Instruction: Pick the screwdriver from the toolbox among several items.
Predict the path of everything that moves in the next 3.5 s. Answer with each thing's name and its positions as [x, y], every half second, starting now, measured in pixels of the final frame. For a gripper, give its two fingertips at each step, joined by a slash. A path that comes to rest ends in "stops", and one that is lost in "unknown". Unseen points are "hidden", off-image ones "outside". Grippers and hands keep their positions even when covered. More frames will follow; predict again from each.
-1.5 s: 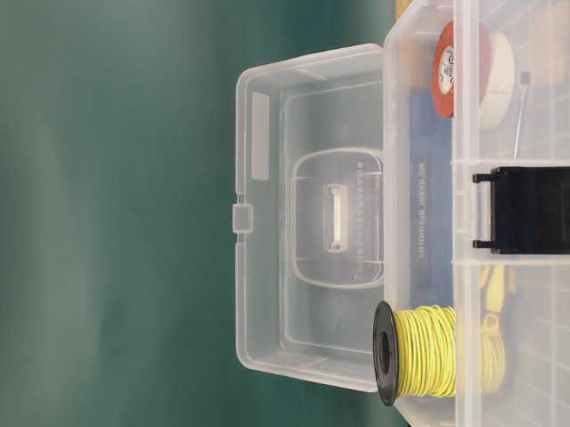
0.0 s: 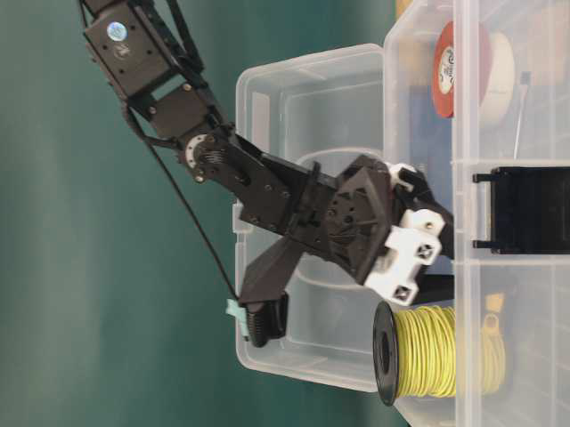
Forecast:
yellow and black screwdriver: [506, 212] [486, 211] [377, 196] [384, 212] hidden hidden hidden hidden
black robot gripper: [511, 288]/[495, 270] [491, 273]/[483, 259] [379, 260]/[383, 237] [390, 285]/[394, 254] outside outside [285, 132]/[297, 116] outside

